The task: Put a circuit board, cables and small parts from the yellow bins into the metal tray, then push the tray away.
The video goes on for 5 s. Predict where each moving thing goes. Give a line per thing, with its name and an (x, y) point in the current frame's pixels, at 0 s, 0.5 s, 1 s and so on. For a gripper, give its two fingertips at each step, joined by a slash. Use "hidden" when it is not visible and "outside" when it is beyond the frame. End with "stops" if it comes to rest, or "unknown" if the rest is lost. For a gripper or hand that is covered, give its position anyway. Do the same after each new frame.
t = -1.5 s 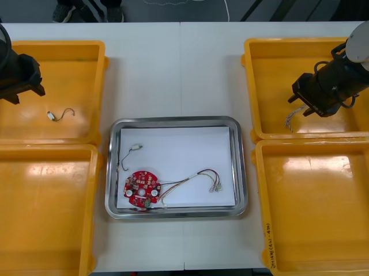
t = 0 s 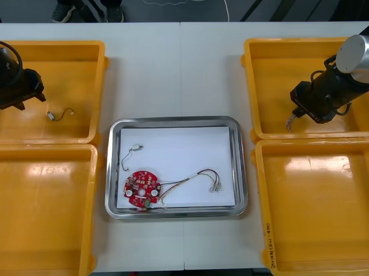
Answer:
small white part with short wire: (59, 114) (59, 114) (59, 114) (61, 116) (60, 116) (51, 106) (38, 98) (39, 90) (43, 83) (52, 85) (61, 87)
twisted grey-white cable: (302, 111) (300, 109) (290, 98) (281, 94) (263, 96) (236, 110) (208, 126) (199, 140) (194, 153) stops
robot's left gripper: (46, 100)/(28, 107) (59, 99)/(42, 106) (62, 111)/(46, 118) (66, 115)/(49, 122) (60, 116)/(56, 118) (51, 109)/(47, 111) (33, 99)/(29, 101) (34, 87)/(29, 89) (40, 83)/(35, 84) (50, 78)/(45, 79) (61, 84)/(56, 85)
robot's right gripper: (293, 115)/(294, 116) (292, 112)/(292, 113) (287, 97)/(288, 97) (282, 97)/(282, 97) (264, 97)/(264, 97) (237, 110)/(238, 110) (214, 128)/(214, 128) (197, 142)/(198, 142) (196, 152)/(196, 152) (195, 163)/(198, 150) (200, 162)/(205, 145)

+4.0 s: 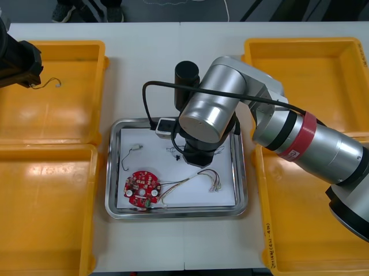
small white part with short wire: (43, 83) (52, 85) (61, 87) (72, 91) (98, 102) (131, 119) (147, 135) (151, 148) (150, 153) stops
robot's left gripper: (40, 83)/(35, 84) (50, 78)/(45, 79) (61, 84)/(56, 85) (66, 86)/(61, 87) (97, 98)/(93, 99) (133, 115)/(128, 115) (146, 134)/(141, 133) (150, 144)/(146, 143) (149, 150)/(144, 150) (155, 151)/(144, 150) (154, 145)/(135, 143)
robot's right gripper: (196, 152)/(196, 152) (195, 163)/(198, 150) (200, 162)/(205, 145) (198, 153)/(204, 136) (228, 148)/(237, 131) (264, 156)/(277, 142) (293, 162)/(309, 152) (304, 175)/(323, 171) (312, 178)/(333, 177) (314, 176)/(335, 175) (314, 174)/(334, 174)

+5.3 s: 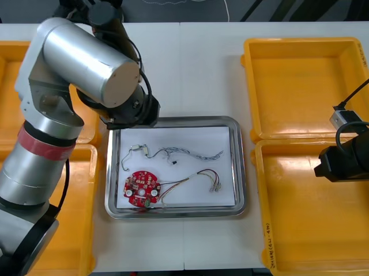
robot's left gripper: (152, 124)/(133, 123) (115, 98)/(94, 99) (65, 87)/(43, 89) (29, 102)/(6, 107) (15, 132)/outside (14, 149)/outside (7, 152)/outside (6, 157)/outside stops
robot's right gripper: (313, 174)/(334, 173) (313, 175)/(334, 174) (313, 175)/(334, 174) (313, 175)/(333, 174) (313, 175)/(333, 175) (309, 179)/(329, 177) (290, 184)/(306, 173) (257, 186)/(266, 168) (221, 196)/(228, 176) (195, 207)/(198, 186) (181, 217)/(181, 196)

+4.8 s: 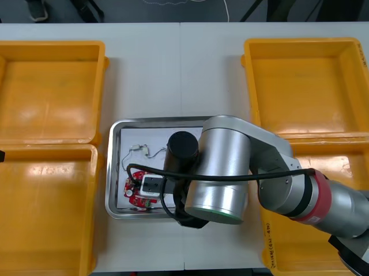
metal tray lined with white paper: (176, 167) (176, 167) (176, 167) (176, 166) (174, 159) (176, 147) (178, 135) (178, 122) (178, 107) (177, 93) (177, 80)
round red circuit board: (142, 189) (142, 189) (142, 189) (142, 188) (141, 181) (143, 168) (145, 155) (146, 141) (146, 126) (146, 112) (147, 98)
red, black and yellow cable: (191, 184) (191, 184) (191, 184) (191, 183) (190, 175) (191, 163) (193, 151) (193, 138) (193, 123) (192, 108) (192, 94)
small white part with short wire: (131, 154) (131, 154) (131, 154) (130, 153) (129, 148) (133, 136) (136, 123) (138, 111) (138, 97) (138, 84) (140, 72)
small white part with short wire: (152, 151) (152, 151) (152, 151) (152, 150) (151, 145) (154, 133) (157, 121) (159, 109) (159, 96) (159, 83) (160, 71)
twisted grey-white cable: hidden hidden (192, 154) (191, 153) (189, 146) (191, 135) (194, 123) (195, 117) hidden hidden hidden
robot's right gripper: (185, 214)/(187, 192) (179, 223)/(179, 202) (174, 224)/(173, 204) (178, 222)/(177, 202) (178, 212)/(177, 205) (178, 205)/(178, 198) (180, 182)/(180, 177) (180, 167)/(180, 162) (180, 153)/(180, 148) (179, 135)/(179, 130) (179, 120)/(179, 115)

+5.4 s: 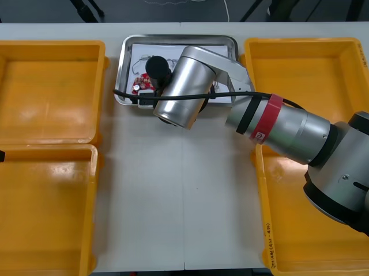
metal tray lined with white paper: (178, 70) (179, 62) (180, 57) stops
round red circuit board: (148, 86) (150, 78) (152, 73) stops
red, black and yellow cable: (193, 83) (194, 76) (195, 71) stops
small white part with short wire: (141, 63) (142, 54) (144, 49) stops
small white part with short wire: (161, 61) (162, 53) (163, 48) stops
twisted grey-white cable: (193, 63) (194, 56) (195, 51) (195, 50) (195, 49) hidden hidden hidden hidden (195, 49) (195, 49)
robot's right gripper: (179, 108)/(179, 104) (180, 96)/(180, 92) (182, 90)/(182, 86) (182, 93)/(182, 83) (182, 96)/(182, 79) (180, 101)/(179, 83) (181, 109)/(180, 90) (186, 126)/(187, 105) (203, 143)/(208, 123) (241, 156)/(250, 137) (268, 162)/(284, 149)

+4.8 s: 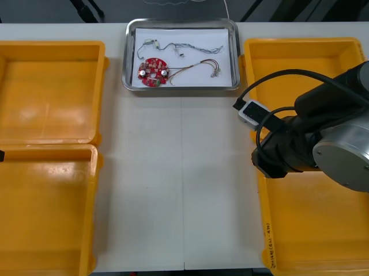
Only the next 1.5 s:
robot's right gripper: (253, 160)/(267, 144) (292, 163)/(310, 152) (311, 162)/(329, 157) (310, 161)/(330, 158)

